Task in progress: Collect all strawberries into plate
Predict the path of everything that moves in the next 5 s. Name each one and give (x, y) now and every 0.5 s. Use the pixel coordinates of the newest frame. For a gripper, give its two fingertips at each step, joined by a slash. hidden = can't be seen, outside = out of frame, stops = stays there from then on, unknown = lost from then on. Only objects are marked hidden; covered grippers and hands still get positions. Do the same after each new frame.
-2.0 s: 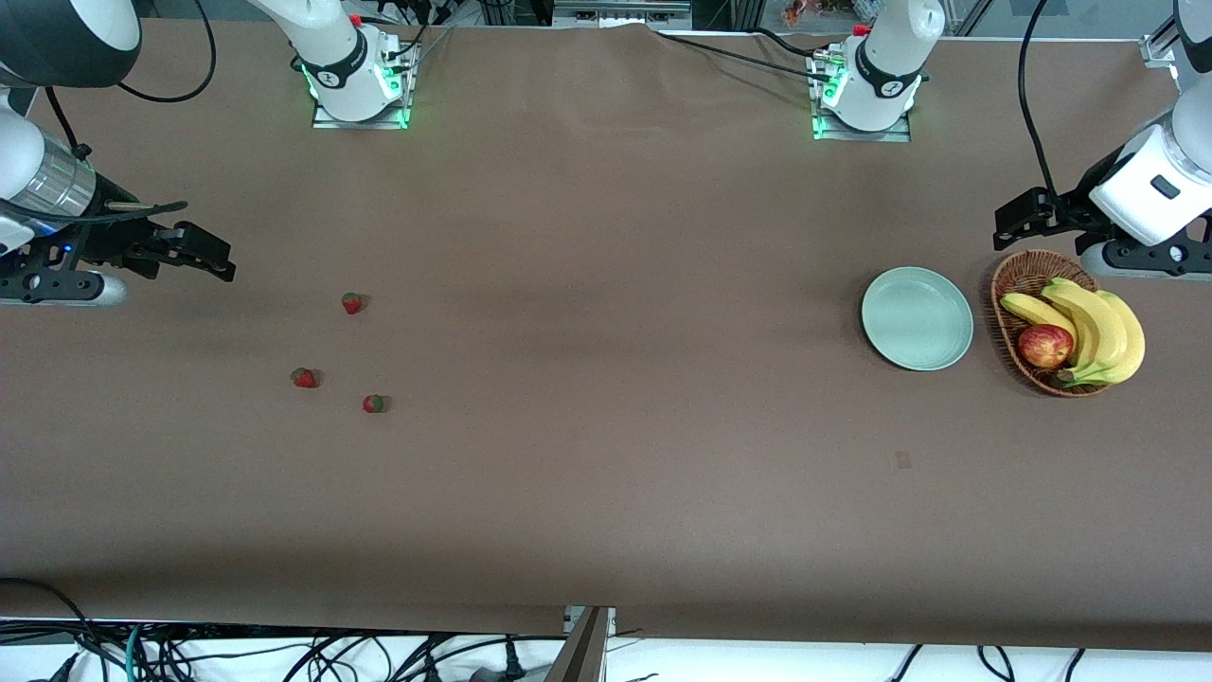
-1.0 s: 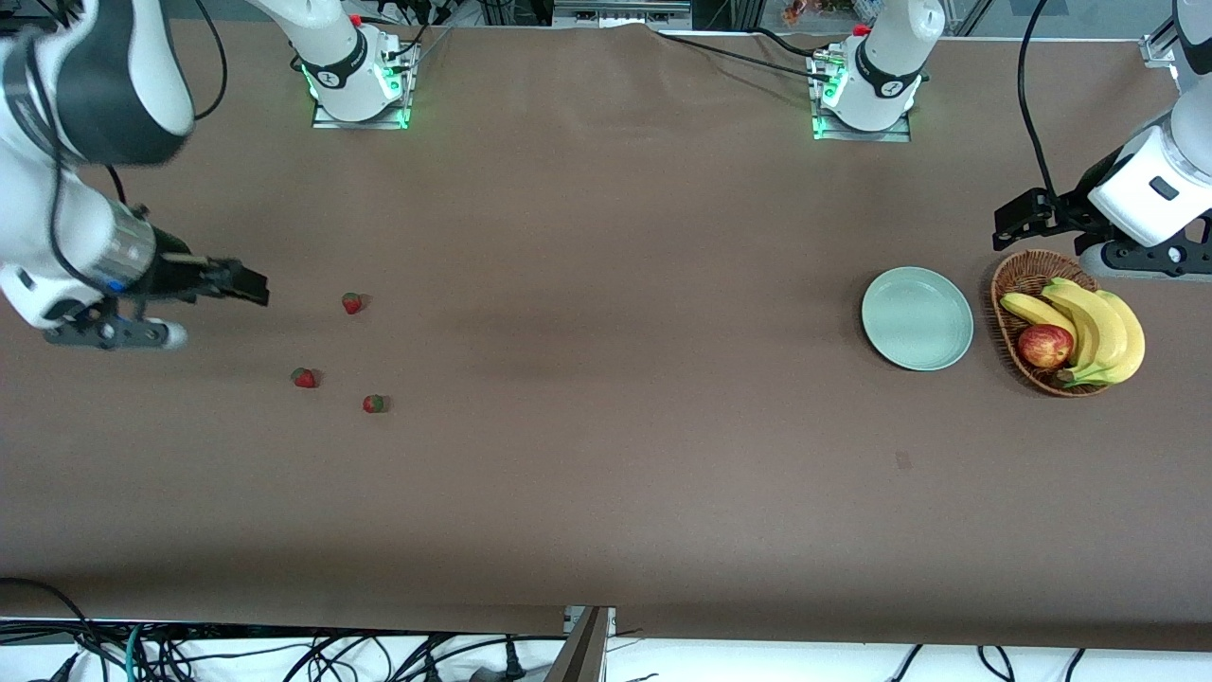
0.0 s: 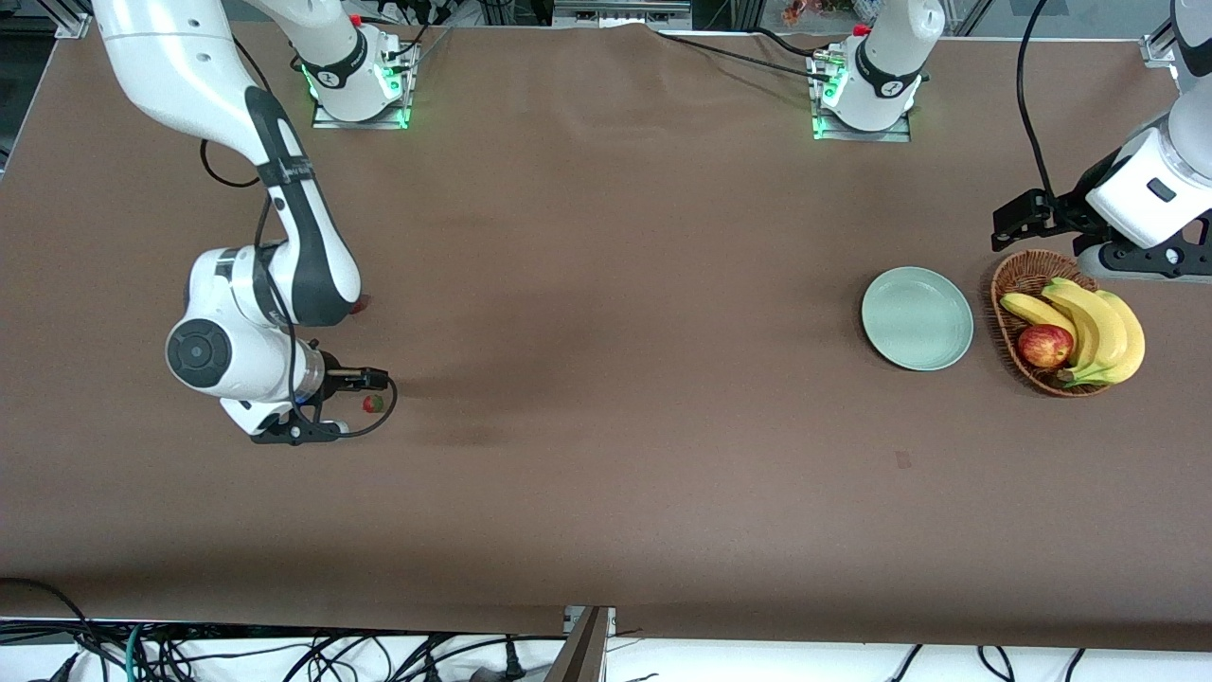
red strawberry: (375, 404) (375, 404) (375, 404) (375, 404) hidden hidden hidden (710, 349) stops
robot's left gripper: (996, 243)/(1070, 248) (996, 243)/(1070, 248) (995, 243)/(1070, 248) (995, 243)/(1070, 248) (995, 243)/(1069, 248) (994, 243)/(1069, 248) (994, 244)/(1068, 248) (984, 256)/(1056, 259) (945, 272)/(1012, 273) (809, 293)/(869, 288) (726, 329)/(777, 320)
robot's right gripper: (326, 387)/(377, 386) (345, 401)/(380, 400) (353, 406)/(380, 405) (371, 406)/(389, 406) (442, 394)/(459, 396) (575, 352)/(591, 358) (672, 319)/(687, 325) (613, 340)/(650, 356) (443, 372)/(487, 379) (302, 388)/(346, 383) (274, 382)/(314, 373)

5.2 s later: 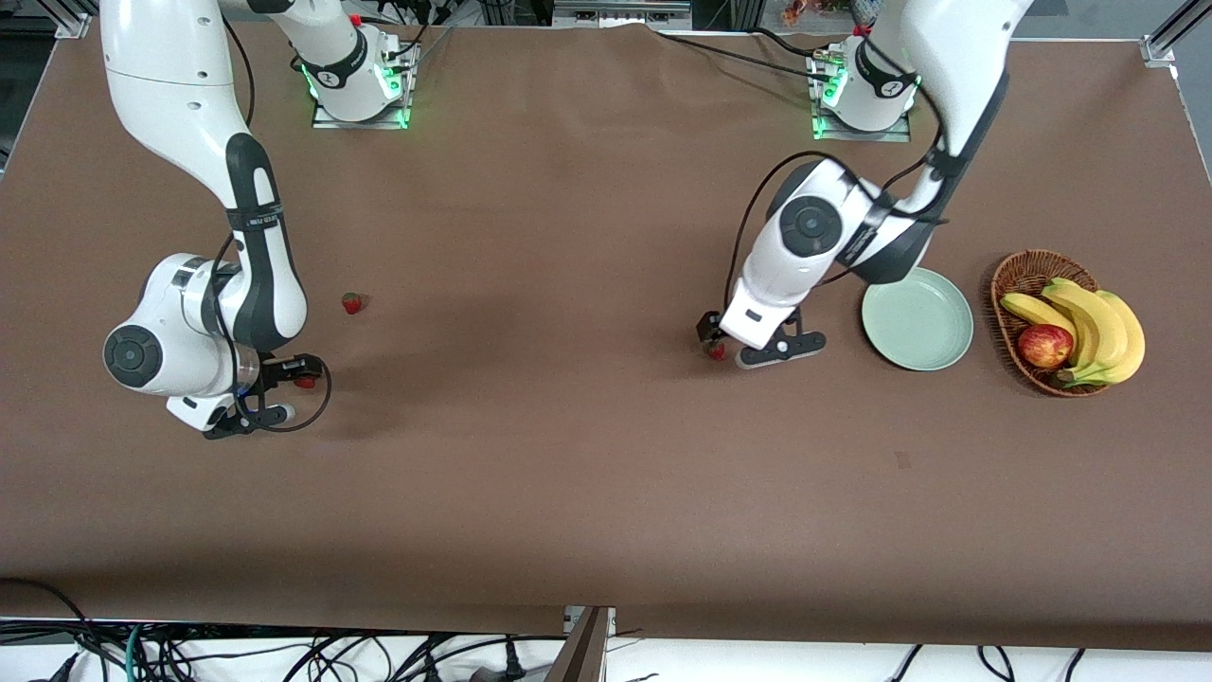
red strawberry: (716, 349) hidden hidden hidden hidden hidden hidden (949, 311) stops
red strawberry: (305, 379) (305, 379) (307, 381) (311, 385) hidden hidden (663, 265) (675, 239) (681, 243) (678, 243) hidden
robot's left gripper: (711, 341)/(760, 330) (694, 360)/(739, 344) (703, 358)/(727, 348) (719, 358)/(736, 351) (829, 348)/(850, 343) (954, 325)/(974, 325) (947, 312)/(965, 314) (940, 310)/(968, 313) (938, 311)/(991, 317) (848, 295)/(903, 296) (729, 260)/(782, 255)
robot's right gripper: (273, 382)/(313, 372) (281, 382)/(304, 376) (290, 382)/(306, 378) (319, 387)/(336, 385) (451, 360)/(467, 362) (580, 309)/(596, 315) (655, 262)/(670, 269) (633, 276)/(664, 291) (520, 320)/(556, 330) (385, 357)/(424, 357) (325, 337)/(361, 333)

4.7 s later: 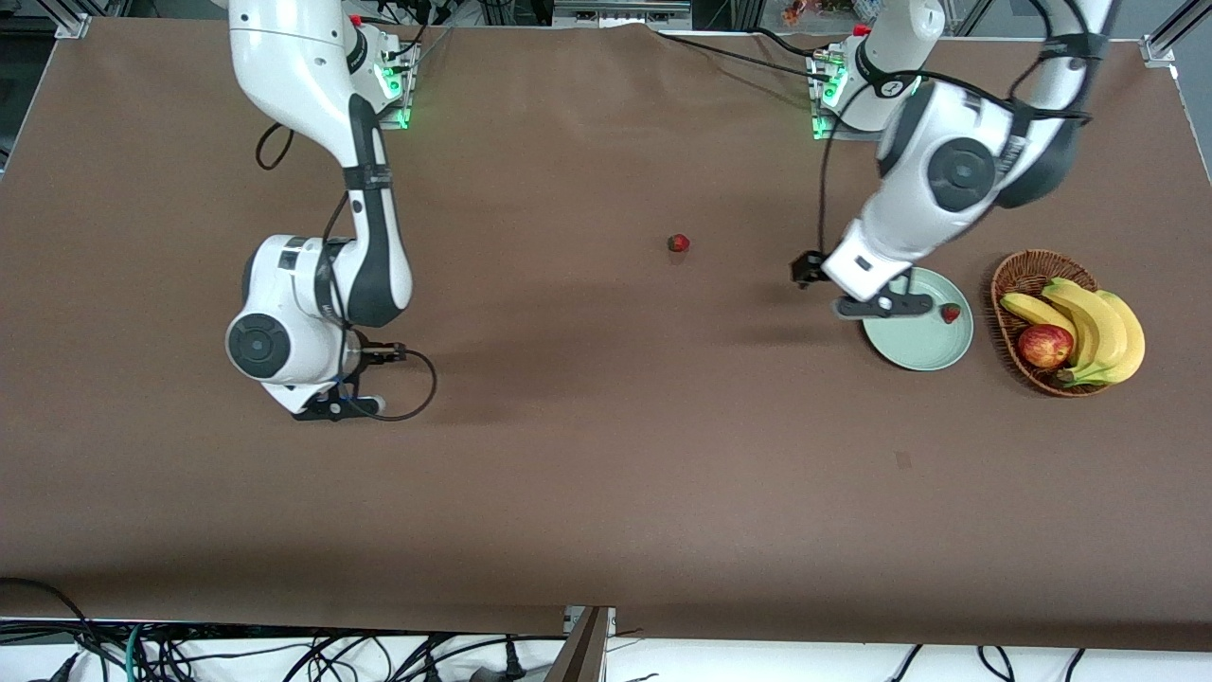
red strawberry: hidden hidden (352, 303) (353, 303) (354, 301) (361, 307) (430, 325) (531, 326) (633, 312) (698, 307) (699, 305)
robot's left gripper: (806, 284)/(861, 283) (706, 254)/(758, 247) (666, 253)/(714, 243) (658, 253)/(702, 242) (662, 250)/(691, 242) (677, 264)/(694, 258) (743, 300)/(762, 293) (832, 328)/(852, 323) (948, 333)/(969, 332) (918, 322)/(937, 321) (907, 316)/(941, 316)
robot's right gripper: (357, 357)/(395, 356) (319, 321)/(354, 317) (323, 299)/(356, 296) (330, 302)/(357, 300) (343, 304)/(366, 302) (349, 307)/(363, 306) (406, 328)/(421, 328) (538, 330)/(553, 335) (638, 322)/(650, 328) (688, 299)/(708, 311) (633, 316)/(668, 337)

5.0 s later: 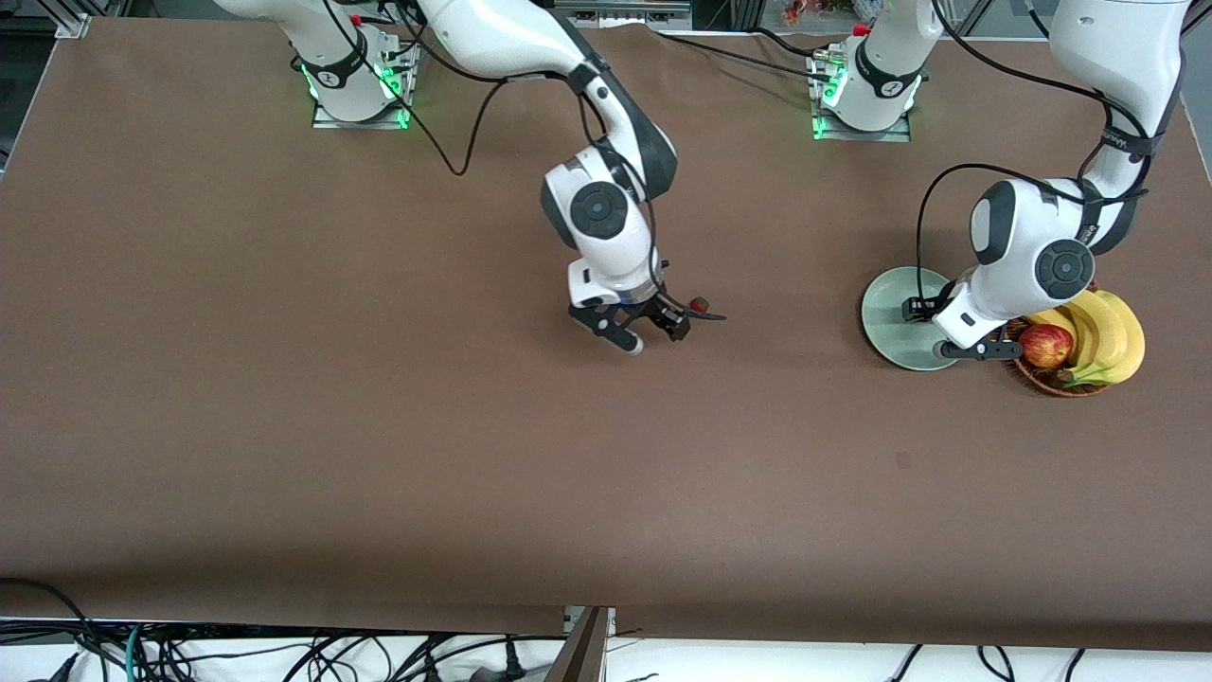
red strawberry: (699, 305) (699, 305) (699, 305) hidden hidden hidden hidden hidden (932, 362) (917, 343) (892, 323)
robot's left gripper: (908, 316)/(939, 316) (893, 318)/(947, 321) (778, 303)/(833, 302) (678, 301)/(727, 299) (677, 310)/(721, 308) (686, 307)/(702, 305) (711, 330)/(728, 326) (766, 351)/(784, 347) (909, 361)/(927, 361) (908, 342)/(925, 343) (885, 317)/(901, 318)
robot's right gripper: (639, 316)/(673, 336) (497, 330)/(552, 349) (422, 319)/(481, 338) (373, 312)/(436, 326) (343, 323)/(405, 336) (253, 301)/(314, 313) (170, 219)/(237, 225) (155, 223)/(224, 227) (147, 225)/(218, 229) (140, 230)/(212, 234) (135, 232)/(208, 237)

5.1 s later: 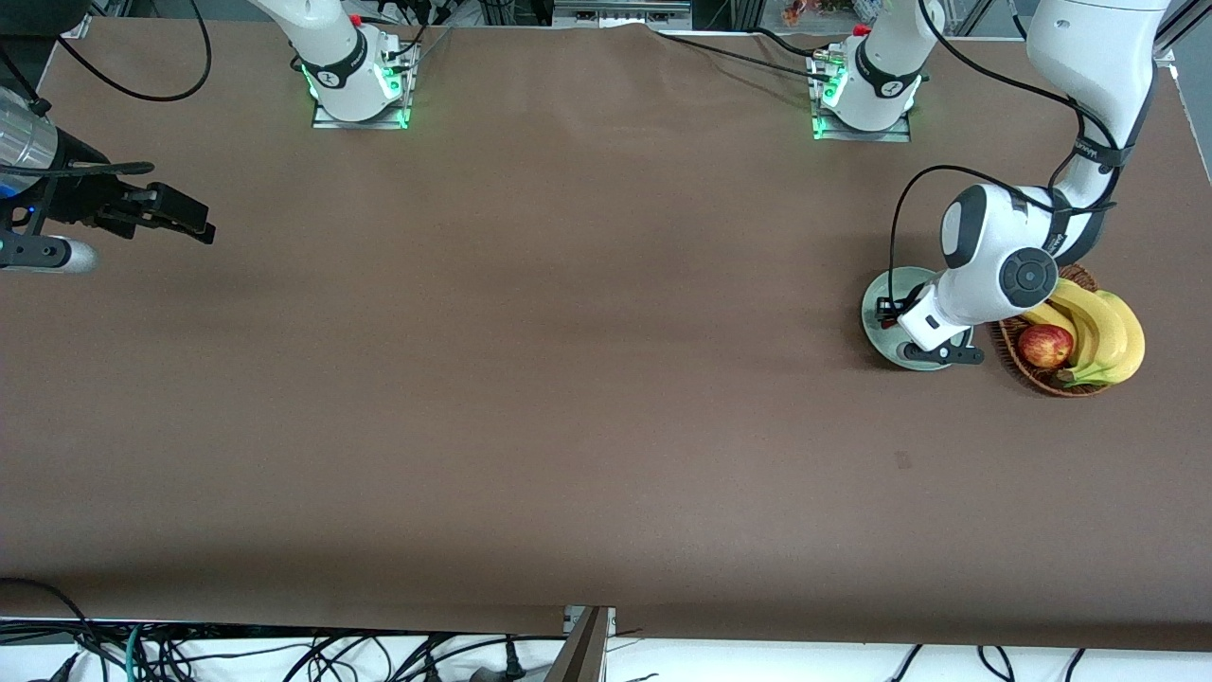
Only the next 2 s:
robot's left gripper: (881, 316)/(903, 318) (914, 313)/(971, 318) (950, 276)/(1019, 283) (988, 262)/(1062, 267) (999, 252)/(1074, 258)

